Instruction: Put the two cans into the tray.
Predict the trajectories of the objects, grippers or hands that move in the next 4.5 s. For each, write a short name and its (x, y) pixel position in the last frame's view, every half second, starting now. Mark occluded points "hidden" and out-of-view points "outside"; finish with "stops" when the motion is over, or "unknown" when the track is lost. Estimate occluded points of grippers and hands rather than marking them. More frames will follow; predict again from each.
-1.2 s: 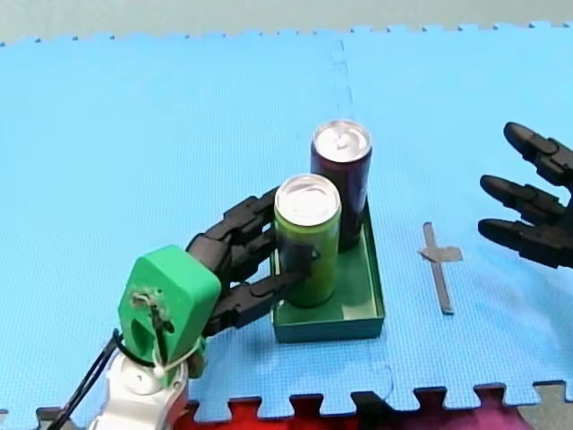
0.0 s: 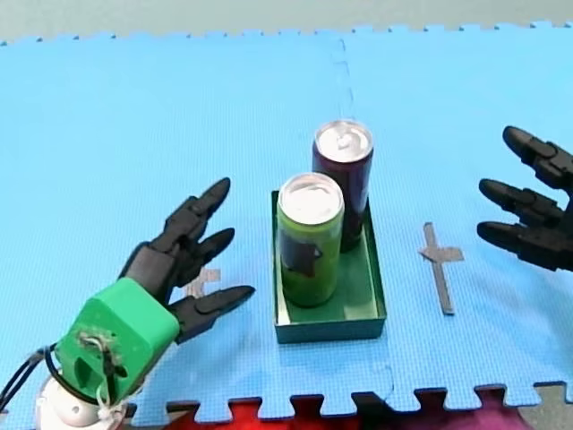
robot's left hand: (250, 251) (178, 235) (155, 242) (154, 252) (166, 267) (167, 265) (165, 264) (154, 260) (147, 249) (162, 245)
robot's right hand: (480, 201) (467, 212) (446, 256) (436, 266) (433, 260) (431, 256) (430, 254) (431, 248) (428, 248) (439, 244)

